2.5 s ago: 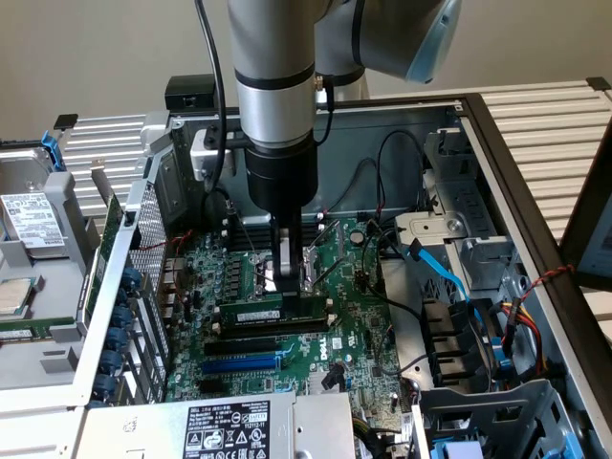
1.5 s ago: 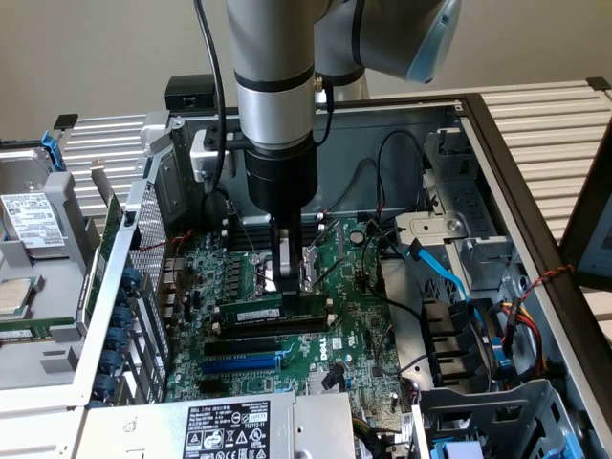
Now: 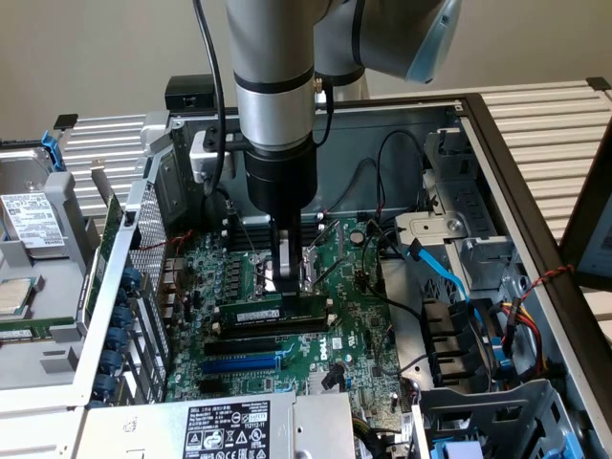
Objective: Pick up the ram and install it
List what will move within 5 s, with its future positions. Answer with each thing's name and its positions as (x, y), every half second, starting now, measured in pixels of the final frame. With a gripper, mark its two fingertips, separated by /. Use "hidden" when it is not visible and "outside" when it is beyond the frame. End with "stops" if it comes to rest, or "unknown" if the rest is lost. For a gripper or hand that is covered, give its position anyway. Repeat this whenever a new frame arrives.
black robot gripper: (292, 313)/(291, 307) (291, 313)/(291, 307) (291, 313)/(291, 307) (291, 315)/(290, 309) (290, 316)/(290, 310) (290, 317)/(290, 311) (290, 317)/(290, 312) (289, 323)/(288, 307) (286, 319)/(286, 305) (283, 308)/(283, 301) (282, 306)/(282, 300)

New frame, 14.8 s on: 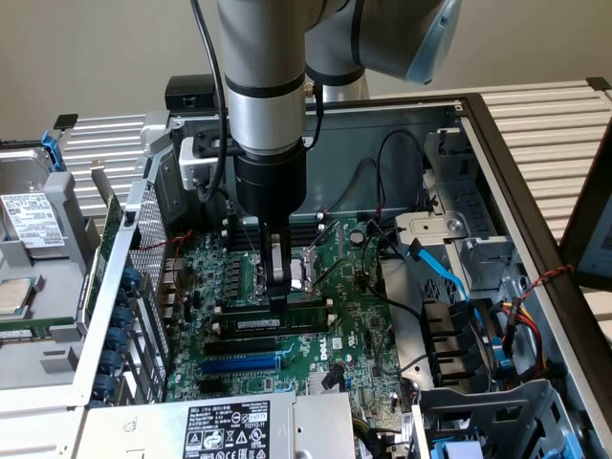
black robot gripper: (278, 313)/(278, 308) (278, 313)/(278, 308) (278, 313)/(278, 308) (278, 314)/(278, 309) (278, 314)/(278, 309) (276, 307)/(276, 302) (276, 298)/(276, 293) stops

